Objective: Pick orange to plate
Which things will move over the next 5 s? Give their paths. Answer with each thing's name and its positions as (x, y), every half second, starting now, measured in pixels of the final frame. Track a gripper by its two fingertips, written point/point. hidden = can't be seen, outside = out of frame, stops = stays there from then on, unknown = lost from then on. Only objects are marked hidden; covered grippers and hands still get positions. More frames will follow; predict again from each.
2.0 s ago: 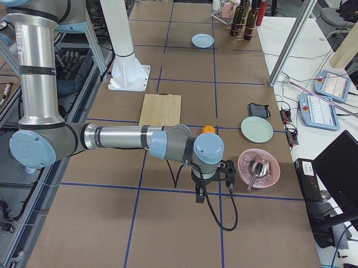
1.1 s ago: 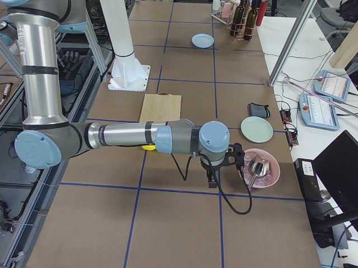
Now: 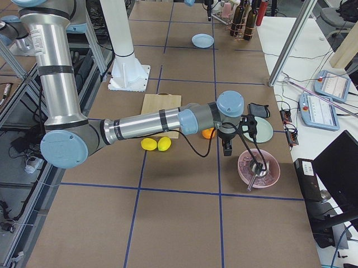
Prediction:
robot's left gripper: (209, 17)/(209, 21) (207, 23)/(208, 27) (206, 27)/(206, 32) (205, 30)/(205, 35) (205, 32)/(205, 36) (205, 35)/(205, 37) (205, 35)/(205, 35) (205, 34)/(205, 36) (204, 34)/(204, 38) (202, 36)/(202, 40) (202, 38)/(202, 39)
robot's right gripper: (224, 133)/(226, 152) (224, 131)/(226, 149) (224, 129)/(226, 147) (225, 128)/(226, 146) (226, 126)/(227, 144) stops

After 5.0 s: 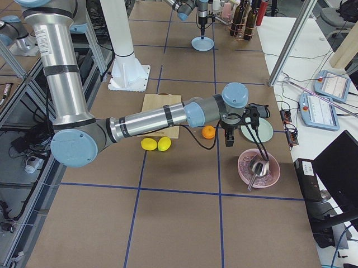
light blue plate: (202, 44) (211, 42) (219, 40) (215, 56) (210, 72) (208, 78) stops
robot's left gripper: (202, 38)/(202, 39) (205, 34)/(205, 34) (216, 33)/(216, 33) (211, 54)/(211, 54) (205, 68)/(205, 68) (206, 65)/(207, 67) (216, 46)/(217, 50) (220, 41)/(220, 46) stops
robot's right gripper: (226, 125)/(228, 143) (228, 123)/(230, 141) (231, 117)/(233, 134) (228, 113)/(230, 129) (226, 108)/(227, 123) (224, 107)/(225, 122) (215, 115)/(216, 128) (210, 122)/(211, 134) (208, 125)/(210, 136) (208, 125)/(210, 137) (211, 123)/(213, 132)

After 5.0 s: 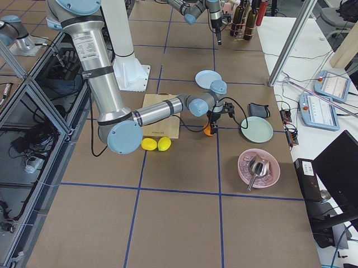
orange: (210, 130) (216, 103) (215, 83) (211, 79) (206, 75) stops
robot's left gripper: (219, 39)/(219, 44) (222, 27)/(222, 33) (227, 15)/(227, 21) (225, 15)/(225, 20) (224, 13)/(224, 19) (220, 10)/(219, 16) outside/(216, 3) outside outside outside outside
robot's right gripper: (210, 124)/(212, 133) (217, 99)/(219, 108) (215, 78)/(216, 87) (209, 70)/(209, 77) (207, 72)/(207, 78) (216, 72)/(217, 80) (230, 83)/(232, 93) (233, 113)/(239, 127) (225, 137)/(230, 155) (221, 149)/(224, 167) (212, 160)/(213, 180)

